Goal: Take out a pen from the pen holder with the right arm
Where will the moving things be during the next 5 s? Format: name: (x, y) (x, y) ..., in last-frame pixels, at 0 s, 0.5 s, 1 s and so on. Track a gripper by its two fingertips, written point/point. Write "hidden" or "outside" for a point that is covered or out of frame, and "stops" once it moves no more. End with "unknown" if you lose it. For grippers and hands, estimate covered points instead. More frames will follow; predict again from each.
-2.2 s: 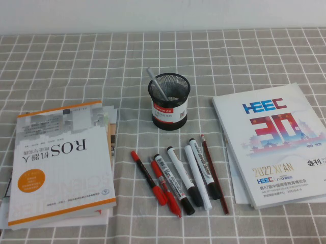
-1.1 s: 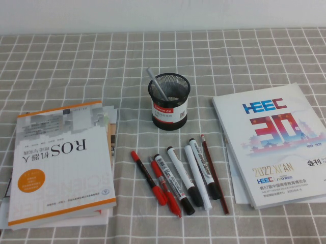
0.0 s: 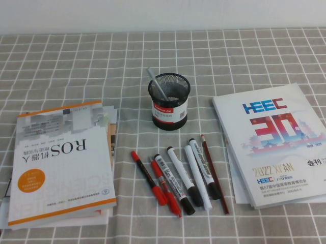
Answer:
grey pen: (162, 93) (162, 93) (162, 93) (162, 93) (162, 93) hidden hidden hidden hidden hidden (177, 66)
black robot gripper: outside (314, 144)/(313, 132) (242, 128)/(243, 114) (165, 113)/(167, 94) (150, 104)/(152, 83) (144, 101)/(145, 80) (138, 101)/(139, 79) (137, 102)/(138, 81) (138, 99)/(144, 77) (138, 71)/(145, 46) (143, 48)/(154, 26)

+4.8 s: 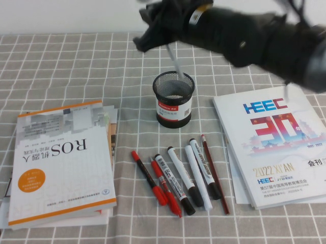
grey pen: (170, 50) (188, 91) (208, 165) (218, 167) (221, 173) (224, 171) stops
black robot gripper: (137, 44)/(144, 16) (152, 55)/(169, 40) (176, 128)/(195, 121) (189, 131)/(208, 130) (193, 136)/(211, 139) (192, 135)/(210, 137) (200, 118)/(217, 120) (253, 141)/(265, 154) (289, 186)/(299, 214) outside outside

